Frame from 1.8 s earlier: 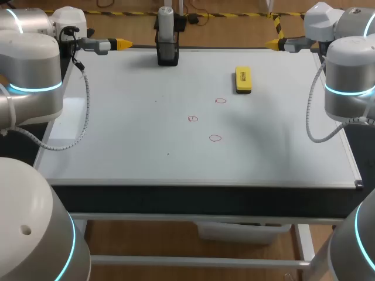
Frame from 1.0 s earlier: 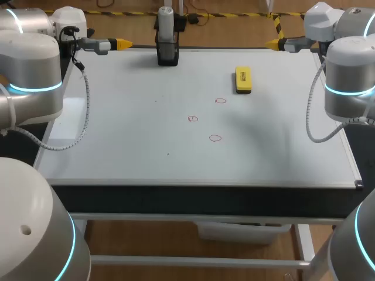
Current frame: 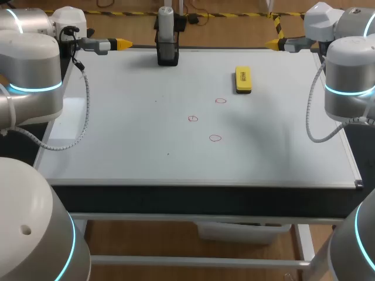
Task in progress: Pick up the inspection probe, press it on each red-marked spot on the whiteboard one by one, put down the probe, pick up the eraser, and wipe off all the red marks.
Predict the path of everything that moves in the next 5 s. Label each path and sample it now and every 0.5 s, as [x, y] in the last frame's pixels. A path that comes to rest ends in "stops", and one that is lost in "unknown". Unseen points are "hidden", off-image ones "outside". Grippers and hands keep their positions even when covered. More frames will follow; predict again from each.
robot's left gripper: [110, 37] [112, 36] [120, 30] [133, 24] [153, 17] [168, 17] [172, 21] [174, 23] [173, 23] [173, 23] [171, 16]

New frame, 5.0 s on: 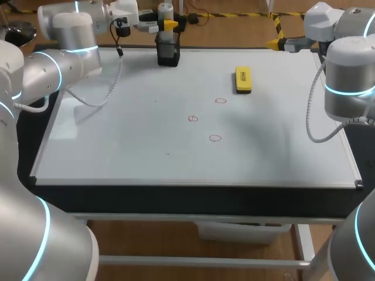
white cylindrical inspection probe: [166, 30] [167, 14] [161, 5] [148, 11] [135, 25] [127, 33] [124, 35] [121, 38] [115, 43] stops
robot's left gripper: [171, 16] outside outside outside [138, 10] [130, 20] [130, 20] [123, 24] [118, 31] stops
robot's right gripper: [284, 31] [284, 31] [284, 31] [284, 31] [284, 31] [284, 31] [284, 31] [284, 31] [284, 31] [284, 31] [280, 52]

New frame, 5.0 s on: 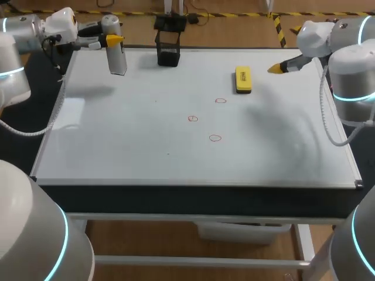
robot's right gripper: [280, 52] [265, 57] [257, 56] [250, 58] [234, 71] [236, 71] [239, 75] [245, 79] [244, 81] [244, 79] [245, 76]

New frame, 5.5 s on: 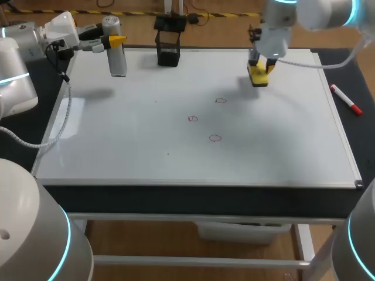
white cylindrical inspection probe: [115, 46] [115, 46] [115, 46] [118, 46] [141, 56] [164, 67] [176, 76] [183, 83] [187, 88] [187, 85] [185, 81]
yellow whiteboard eraser: [258, 73] [275, 77] [295, 83] [301, 86] stops
robot's left gripper: [118, 31] [118, 31] [118, 31] [119, 30] [146, 38] [171, 52] [182, 60] [190, 68] [195, 74] stops
robot's right gripper: [261, 72] [280, 74] [299, 82] [305, 84] stops

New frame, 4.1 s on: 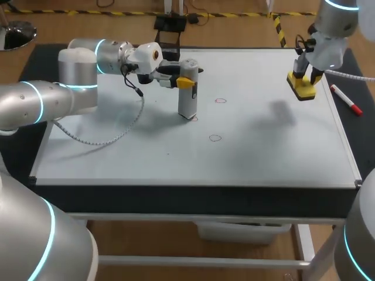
white cylindrical inspection probe: [188, 89] [186, 85] [184, 80] [177, 73] [147, 56] [124, 47] [115, 48] stops
yellow whiteboard eraser: [301, 86] [301, 86] [301, 86] [301, 86] [301, 86] [301, 86] [302, 86] [281, 93] [244, 106] [206, 119] [200, 119]
robot's left gripper: [195, 75] [198, 76] [196, 76] [182, 56] [149, 36] [127, 31] [117, 33] stops
robot's right gripper: [305, 84] [305, 84] [305, 84] [305, 84] [305, 84] [305, 84] [305, 84] [285, 85] [242, 109] [209, 117] [193, 113]

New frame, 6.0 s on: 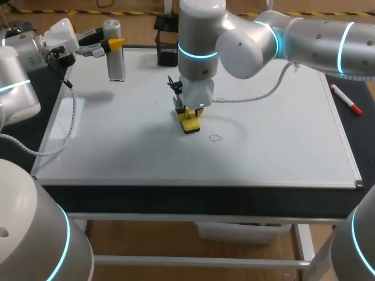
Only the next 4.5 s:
white cylindrical inspection probe: [115, 50] [115, 50] [115, 50] [115, 50] [115, 50] [115, 50] [116, 50] [145, 52] [178, 55] [202, 63]
yellow whiteboard eraser: [189, 119] [198, 117] [206, 109] [236, 94] [283, 83] [306, 87] stops
robot's left gripper: [117, 34] [117, 34] [117, 34] [117, 34] [117, 34] [117, 34] [117, 34] [149, 36] [184, 39] [212, 48]
robot's right gripper: [190, 117] [199, 116] [207, 108] [236, 91] [283, 82] [307, 86] stops

